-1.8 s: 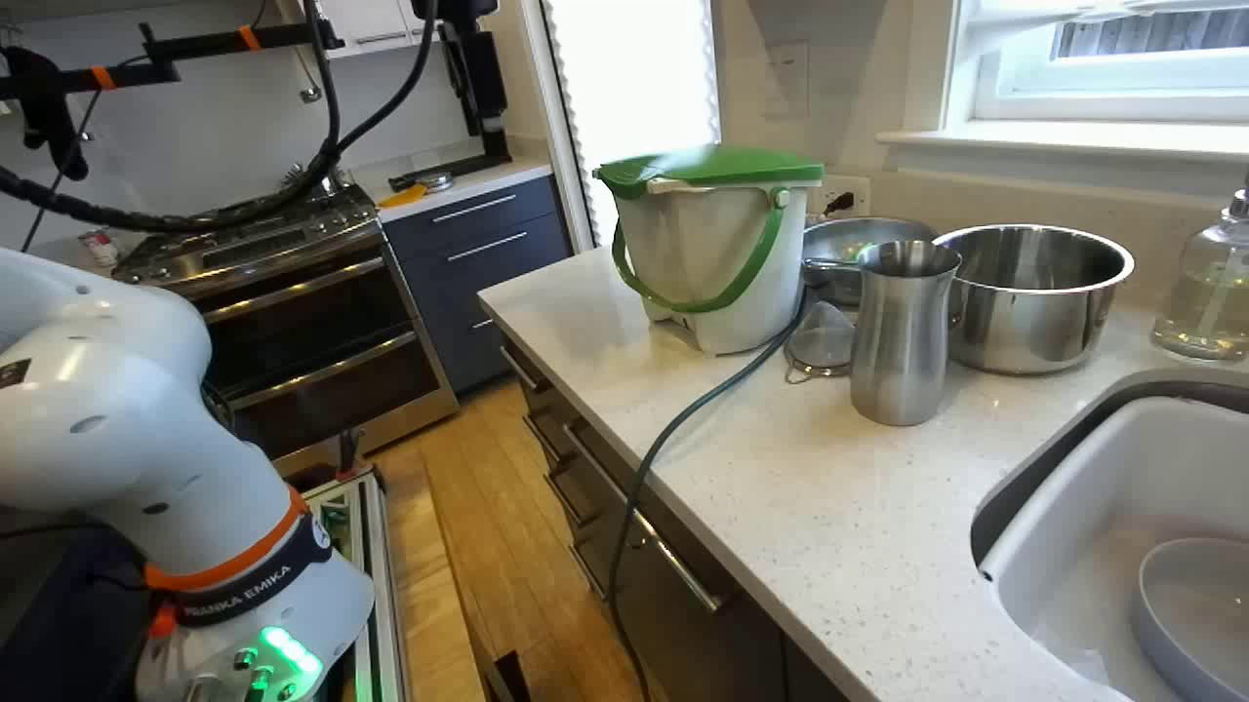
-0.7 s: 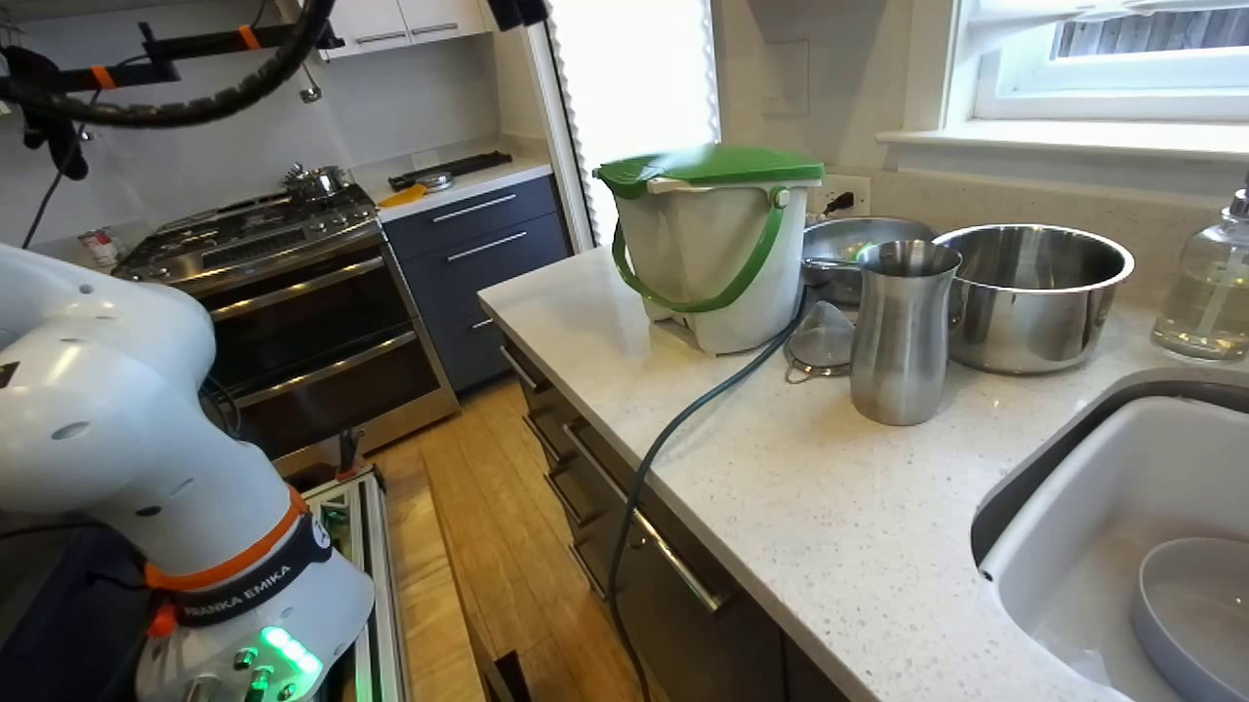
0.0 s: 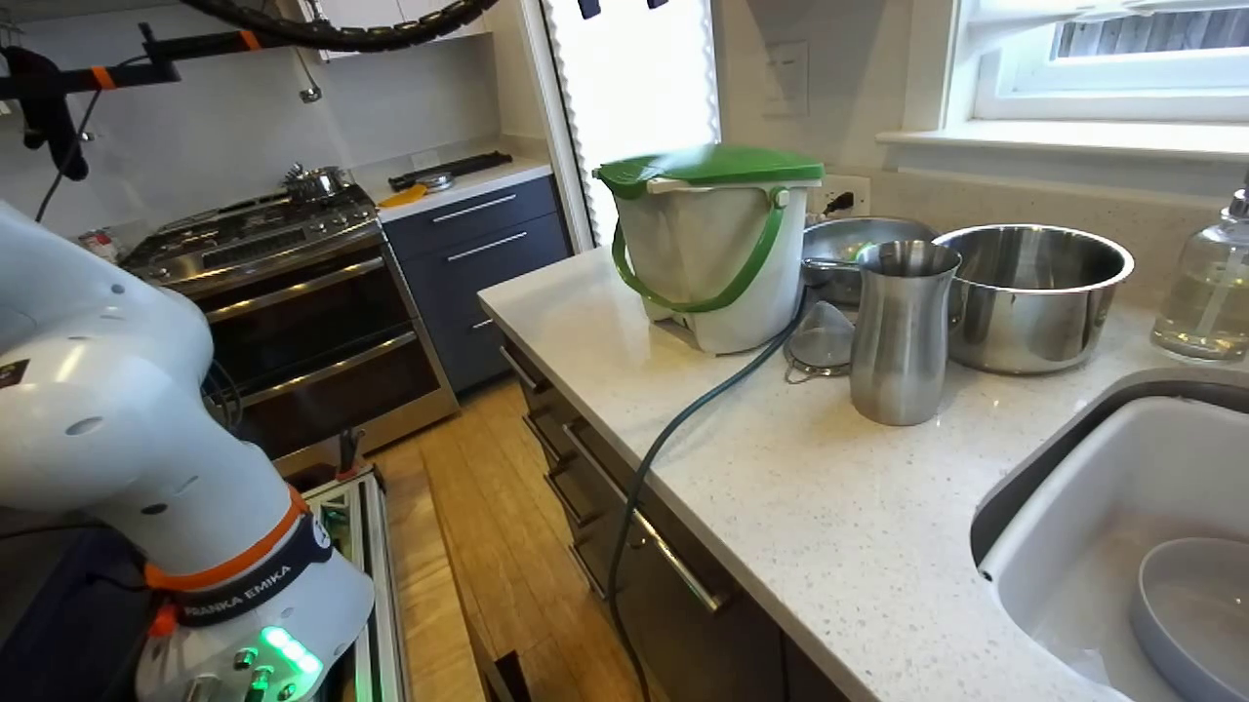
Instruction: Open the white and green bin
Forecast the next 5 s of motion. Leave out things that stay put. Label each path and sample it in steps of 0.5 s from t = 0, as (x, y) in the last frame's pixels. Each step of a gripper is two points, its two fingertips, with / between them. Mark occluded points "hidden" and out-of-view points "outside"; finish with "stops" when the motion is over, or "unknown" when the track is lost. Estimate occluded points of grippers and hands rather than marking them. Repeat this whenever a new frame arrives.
gripper: (658, 6)/(595, 17) outside/(595, 11) (740, 27)/(661, 38) (786, 71)/(710, 73) (800, 102)/(729, 98) (802, 110)/(731, 105) (799, 154)/(733, 141) (787, 166)/(728, 141) (774, 166)/(720, 131) (764, 155)/(716, 113) (784, 167)/(731, 130)

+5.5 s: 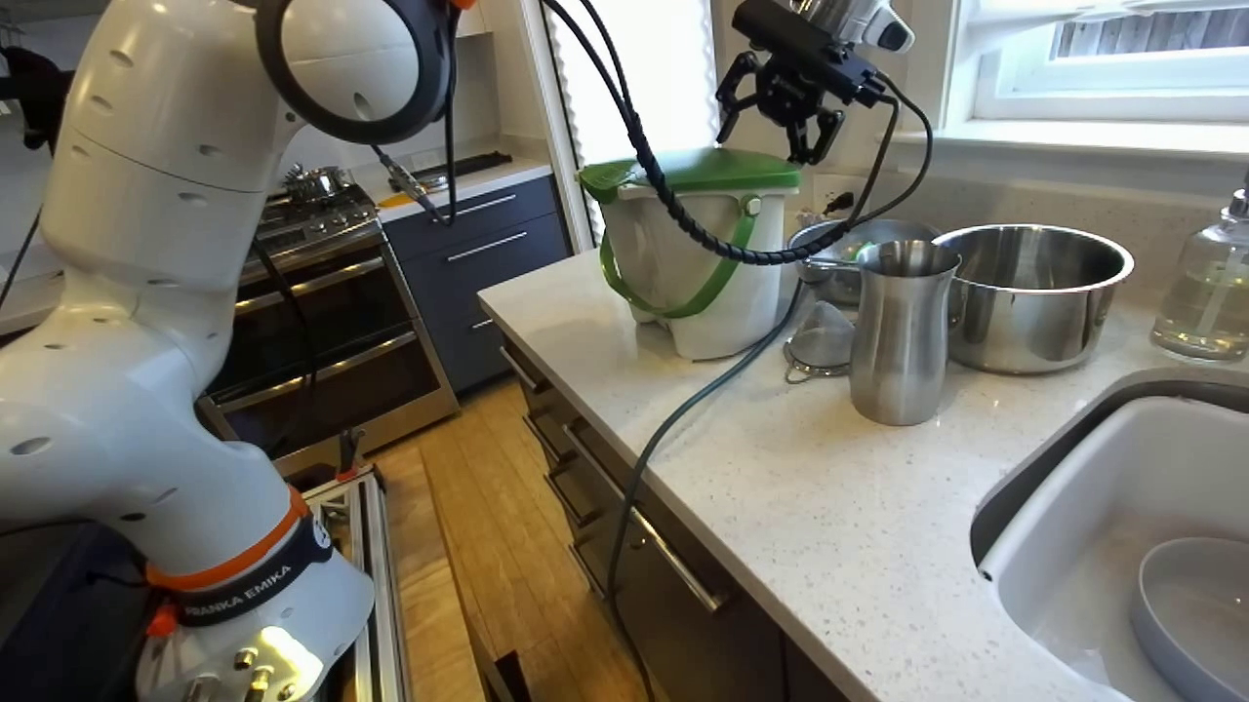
white bin with green lid: (691, 250) (681, 251) (674, 245) (670, 237) (667, 227) (663, 219) (661, 210) (658, 203) (655, 199) stops
gripper: (775, 184)/(722, 147) (760, 187)/(713, 144) (752, 169)/(710, 120) (750, 149)/(707, 98) (744, 121)/(696, 71) (733, 99)/(681, 49) (720, 67)/(664, 18) (701, 45)/outside (683, 26)/outside (665, 21)/outside (640, 9)/outside

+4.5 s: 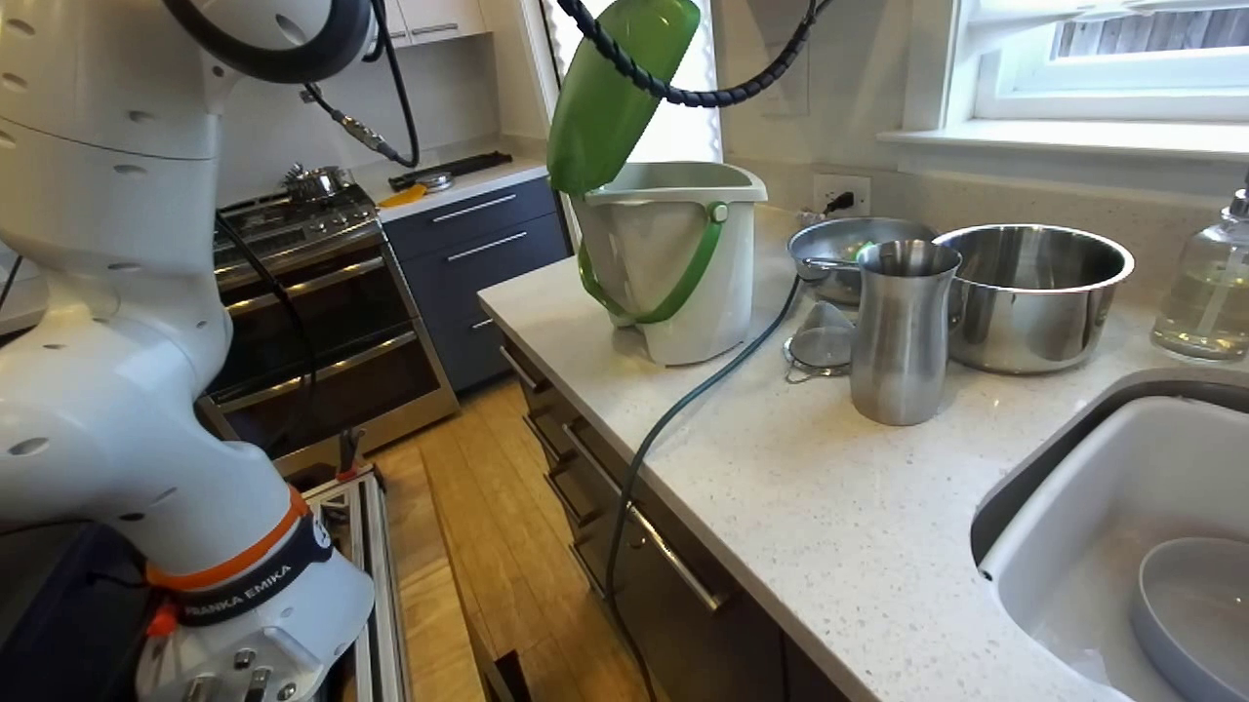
gripper: (663, 20)/outside (638, 8)/outside outside outside outside outside outside outside outside outside outside

